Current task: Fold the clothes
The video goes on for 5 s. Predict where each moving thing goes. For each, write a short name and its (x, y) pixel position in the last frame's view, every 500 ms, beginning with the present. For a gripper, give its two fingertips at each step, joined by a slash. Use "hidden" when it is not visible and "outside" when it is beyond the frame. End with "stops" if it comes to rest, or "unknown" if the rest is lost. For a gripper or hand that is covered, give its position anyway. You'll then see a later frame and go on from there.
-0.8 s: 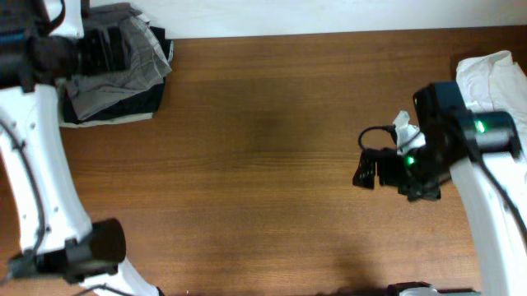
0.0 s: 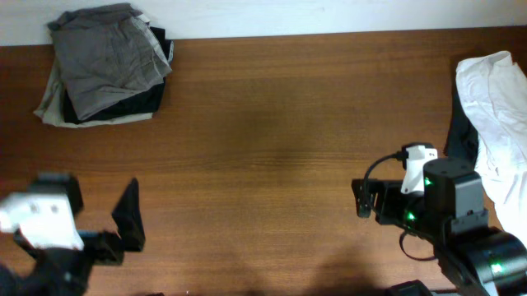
robot's left gripper: (67, 181)/(136, 182) (90, 197)/(151, 199) (90, 197)/(151, 198) (90, 197)/(151, 198) (90, 197)/(151, 199) (90, 197)/(151, 199) (90, 197)/(151, 199) (90, 197)/(151, 199) (90, 197)/(151, 199) (90, 197)/(151, 199) (131, 182)/(180, 186)
robot's right gripper: (353, 180)/(396, 180) (350, 156)/(393, 160) (350, 139)/(393, 145) (355, 143)/(400, 144) (380, 159)/(426, 157) (367, 177)/(409, 170) (372, 175)/(415, 171) (367, 179)/(409, 175) stops

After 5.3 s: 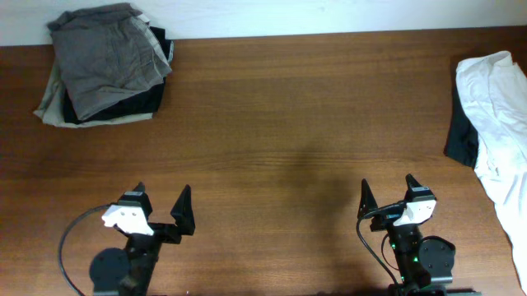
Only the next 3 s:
robot's left gripper: (143, 185)/(186, 187) (138, 190)/(180, 187) (133, 192)/(174, 187) stops

